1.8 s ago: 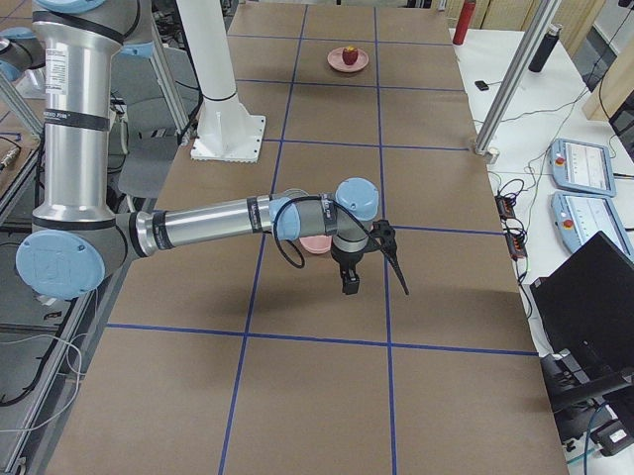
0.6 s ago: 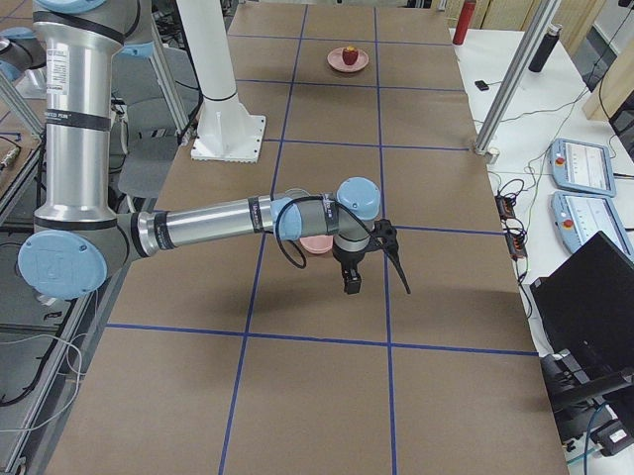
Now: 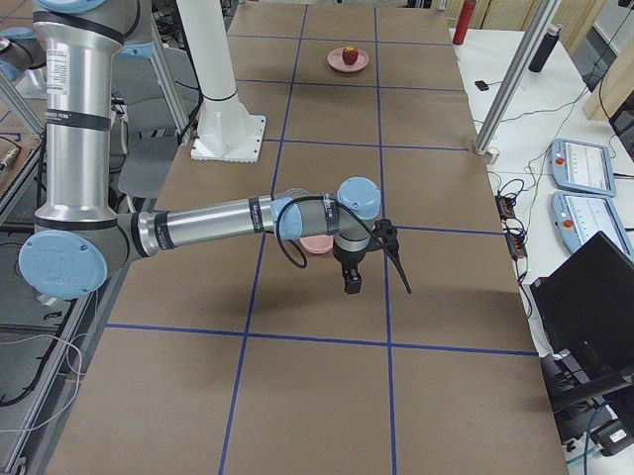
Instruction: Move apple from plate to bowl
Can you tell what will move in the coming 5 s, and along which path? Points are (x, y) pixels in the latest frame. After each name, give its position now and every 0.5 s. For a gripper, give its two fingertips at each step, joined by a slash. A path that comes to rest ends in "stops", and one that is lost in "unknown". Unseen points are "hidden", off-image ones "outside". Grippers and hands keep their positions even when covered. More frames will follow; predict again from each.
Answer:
pink bowl: (317, 239) (317, 239) (317, 239) (317, 239) (317, 239) (317, 239) (317, 239) (317, 239) (318, 239) (324, 226) (334, 204)
robot's right gripper: (340, 259)/(348, 289) (341, 258)/(349, 289) (341, 258)/(349, 289) (340, 260)/(348, 290) (337, 265)/(344, 296) (337, 259)/(344, 289) (335, 239)/(339, 266) (326, 237)/(330, 259) (323, 243)/(325, 254) (327, 241)/(327, 242) (341, 198)/(341, 199)

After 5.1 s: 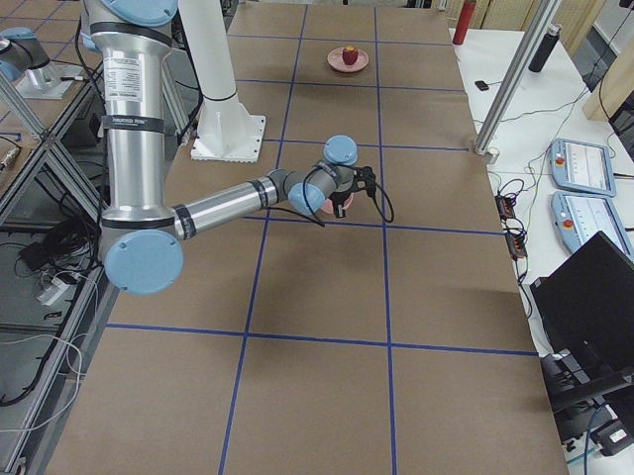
pink bowl: (336, 200) (349, 175) (363, 151) (371, 138) (371, 138) (371, 138) (371, 138) hidden (371, 138) stops
robot's left gripper: outside/(345, 4) outside/(346, 4) outside/(346, 4) outside/(346, 4) outside/(347, 4) (349, 16)/(350, 25) (350, 24)/(351, 33) (352, 33)/(352, 43) (352, 37)/(352, 46) (351, 41)/(351, 51) (350, 45)/(350, 55)
robot's right gripper: (344, 187)/(344, 188) (365, 146)/(365, 146) (372, 141)/(372, 142) (370, 146)/(370, 147) (371, 135)/(371, 145) (370, 137)/(369, 158) (359, 155)/(357, 178) (355, 179)/(353, 204) (358, 202)/(352, 228) (344, 230)/(336, 257) (342, 233)/(333, 259)

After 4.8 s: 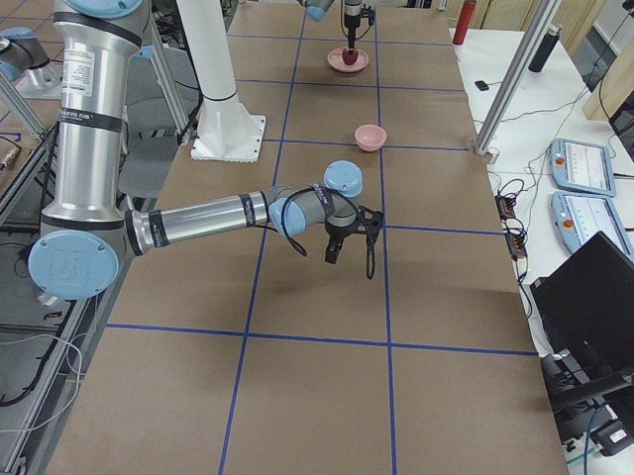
red apple: (350, 55) (350, 55) (350, 55) (348, 55) (351, 64) (361, 89) (370, 114) (371, 124) (370, 128) (371, 133) (373, 136)
robot's left gripper: (351, 43)/(350, 53) (350, 47)/(350, 57) (350, 48)/(349, 58) (349, 50)/(349, 58) (354, 50)/(355, 57) (356, 79)/(360, 87) (370, 107)/(374, 117) (367, 120)/(370, 131) stops
robot's right gripper: (342, 233)/(333, 260) (342, 232)/(333, 259) (341, 232)/(332, 258) (342, 231)/(333, 257) (342, 230)/(333, 257) (341, 233)/(332, 259) (338, 241)/(331, 269) (335, 250)/(329, 278) (333, 253)/(328, 281) stops

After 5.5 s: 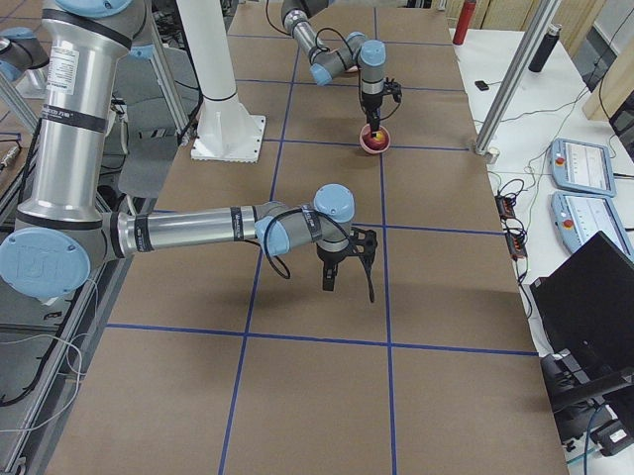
robot's left gripper: (368, 123)/(371, 136) (365, 113)/(369, 126) (359, 81)/(360, 94) (359, 41)/(355, 52) (354, 12)/(347, 21) (350, 7)/(343, 15) (351, 2)/(345, 11) (350, 1)/(346, 10) (351, 2)/(348, 11) (352, 3)/(350, 12) (354, 5)/(353, 14)
robot's right gripper: (333, 257)/(329, 286) (334, 256)/(331, 285) (338, 258)/(334, 287) (341, 260)/(339, 290) (344, 259)/(341, 289) (343, 259)/(340, 289) (342, 265)/(340, 296) (343, 274)/(346, 306) stops

